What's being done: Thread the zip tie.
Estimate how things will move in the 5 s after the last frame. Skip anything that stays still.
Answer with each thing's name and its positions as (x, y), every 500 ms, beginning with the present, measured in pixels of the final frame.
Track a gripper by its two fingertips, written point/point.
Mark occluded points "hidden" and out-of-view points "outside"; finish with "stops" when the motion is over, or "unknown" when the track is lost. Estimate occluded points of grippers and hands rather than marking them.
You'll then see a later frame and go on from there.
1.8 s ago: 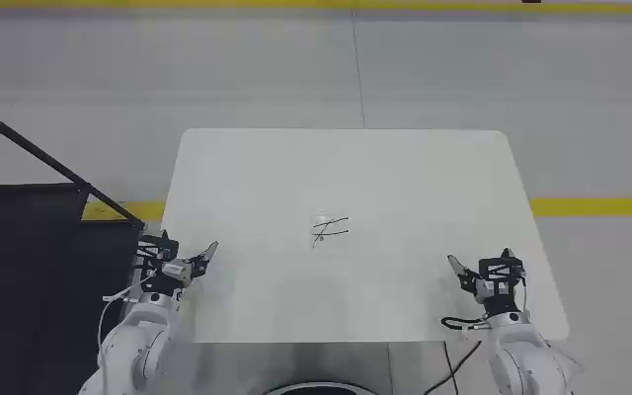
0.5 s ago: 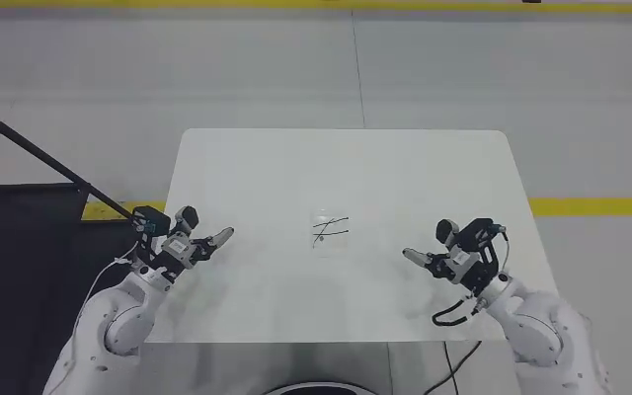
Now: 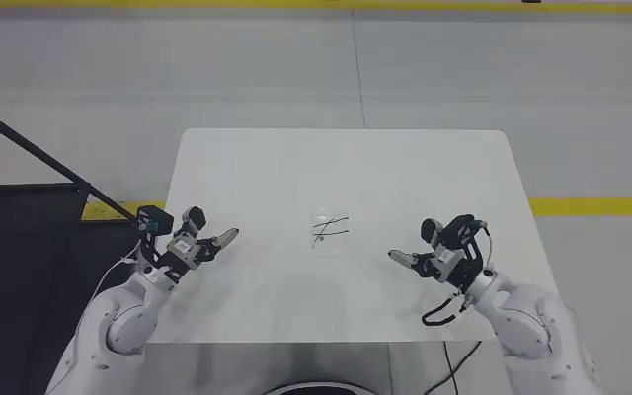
black zip tie: (331, 233) (331, 233) (331, 233) (331, 233) (331, 233) (331, 233) (330, 232) (330, 231) (331, 239) (332, 250) (332, 252)
robot's left gripper: (196, 210)/(239, 233) (205, 213)/(234, 231) (207, 213)/(237, 232) (211, 214)/(238, 232) (211, 214)/(238, 232) (211, 214)/(238, 232) (211, 214)/(238, 232) (211, 214)/(238, 232) (211, 214)/(238, 232) (237, 229)/(252, 252) (253, 241)/(259, 260)
robot's right gripper: (388, 257)/(425, 224) (363, 250)/(376, 230) (363, 248)/(376, 229) (342, 238)/(370, 233) (342, 231)/(363, 231) (342, 228)/(357, 229) (343, 228)/(351, 228) (345, 228)/(346, 228) (349, 224)/(350, 224) (355, 230)/(356, 230) (347, 251)/(347, 251)

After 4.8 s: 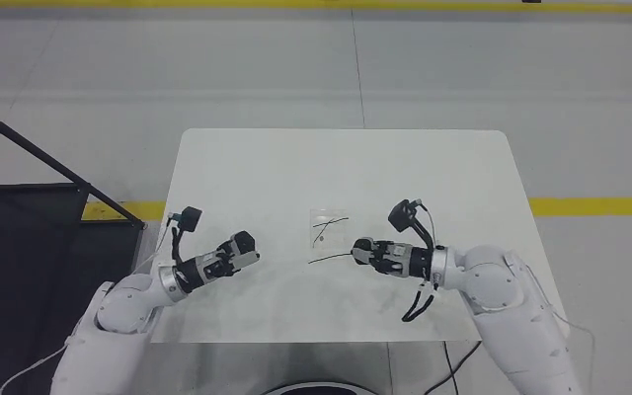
black zip tie: (333, 256) (330, 246) (327, 235) (326, 229) (326, 228) (326, 229) (330, 237) (332, 241) (329, 241) (327, 241) (326, 234)
robot's left gripper: (251, 239)/(256, 257) (253, 240)/(259, 259) (278, 219)/(284, 231) (295, 221)/(310, 234) (296, 221)/(313, 233) (307, 223)/(319, 233) (297, 223)/(306, 239) (305, 232)/(311, 247) (317, 235)/(321, 244) (321, 239)/(321, 239) (317, 233)/(317, 233)
robot's right gripper: (350, 251)/(351, 251) (347, 251)/(347, 250) (347, 227)/(347, 227) (344, 230)/(344, 230) (344, 228)/(344, 228) (343, 228)/(344, 228) (347, 236)/(347, 236) (348, 237)/(348, 236) (347, 237)/(347, 237) (346, 238)/(346, 238) (345, 234)/(358, 228)

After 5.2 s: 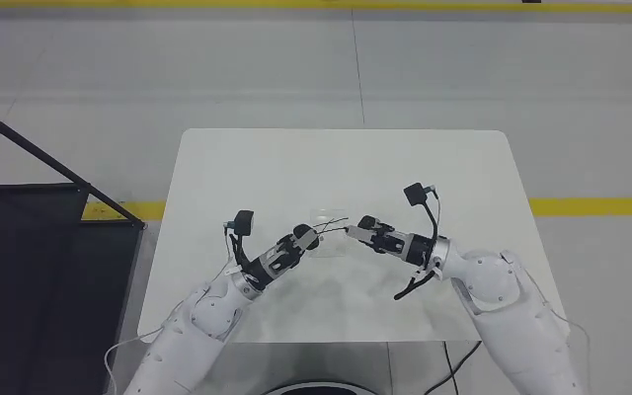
black zip tie: (325, 231) (325, 230) (326, 230) (329, 228) (334, 248) (334, 256) (331, 258) (328, 260) (326, 262) (322, 259) (314, 248)
robot's left gripper: (316, 229)/(316, 230) (318, 225)/(318, 225) (317, 223)/(317, 224) (313, 222)/(317, 230) (300, 232)/(305, 266) (313, 252)/(316, 297) (322, 250)/(329, 288) (333, 253)/(337, 270) (334, 258)/(335, 264) (330, 252)/(330, 252) (322, 239)/(322, 239)
robot's right gripper: (348, 231)/(360, 226) (336, 219)/(342, 218) (337, 217)/(339, 217) (344, 213)/(344, 213) (344, 234)/(344, 234) (340, 240)/(340, 240) (333, 250)/(333, 249) (330, 251)/(331, 251) (331, 251)/(331, 250) (328, 253)/(339, 240) (339, 280)/(359, 243)

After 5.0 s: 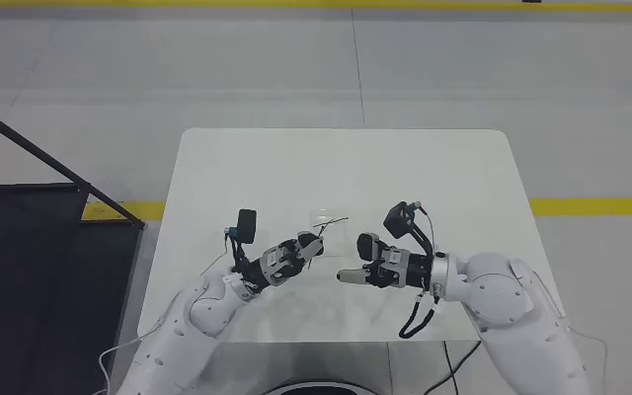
black zip tie: (314, 248) (316, 237) (318, 238) (319, 239) (320, 239) (320, 238) (323, 237) (325, 244) (323, 249) stops
robot's left gripper: (322, 239)/(322, 239) (321, 228)/(322, 228) (328, 232)/(328, 232) (327, 232)/(328, 232) (326, 230)/(326, 230) (325, 229)/(326, 230) (311, 213)/(323, 254) (308, 218)/(314, 251) (319, 223)/(323, 246) (322, 225)/(325, 243) (323, 230)/(324, 236)
robot's right gripper: (339, 280)/(359, 243) (320, 282)/(333, 260) (315, 264)/(320, 257) (311, 264)/(317, 257) (315, 259)/(315, 258) (315, 259)/(315, 259) (318, 258)/(318, 258) (324, 264)/(325, 264) (323, 269)/(323, 269) stops

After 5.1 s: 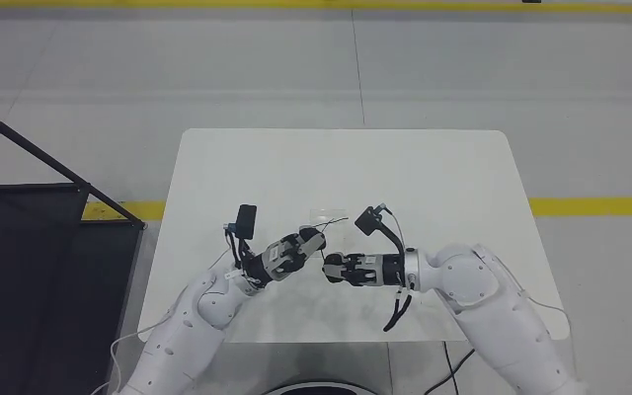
black zip tie: (321, 250) (318, 248) (314, 245) (311, 243) (301, 242) (295, 238) stops
black zip tie: (331, 222) (331, 222) (331, 222) (331, 222) (331, 222) (331, 222) (331, 222) (331, 222) (331, 222) (333, 221) (348, 212)
robot's left gripper: (323, 231)/(324, 235) (323, 229)/(325, 238) (324, 233)/(324, 234) (312, 228)/(312, 228) (301, 226)/(301, 226) (289, 218)/(289, 219) stops
robot's right gripper: (322, 269)/(322, 269) (322, 269)/(322, 269) (322, 269)/(322, 269) (338, 261)/(361, 240) (339, 260)/(370, 238) (333, 235)/(365, 229) (335, 220)/(357, 220) (338, 216)/(354, 218) (340, 216)/(348, 217) (345, 214)/(345, 214) (357, 208)/(357, 208)

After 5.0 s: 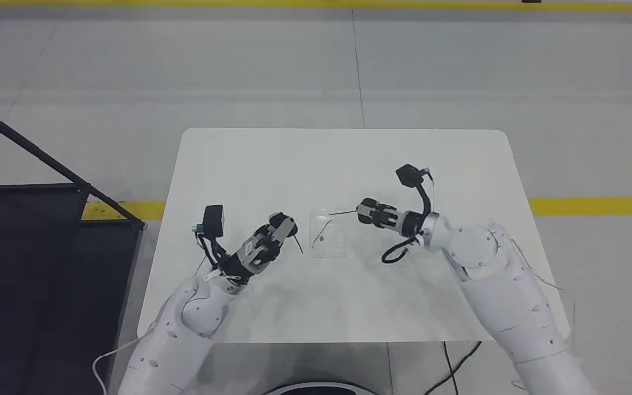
black zip tie: (294, 234) (298, 233) (307, 232) (319, 219) (323, 220) stops
black zip tie: (348, 212) (354, 229) (351, 234) (357, 219) (351, 214) (348, 211) (348, 208) (346, 210) stops
robot's left gripper: (292, 217)/(292, 218) (298, 218)/(298, 218) (307, 217)/(307, 218) (319, 205)/(320, 205) (324, 207)/(324, 208) stops
robot's right gripper: (357, 208)/(357, 208) (370, 228)/(370, 228) (368, 233)/(368, 233) (378, 218)/(378, 218) (376, 214)/(376, 214) (371, 210)/(371, 210) (366, 210)/(366, 210) (363, 210)/(363, 211) (361, 217)/(361, 217) stops

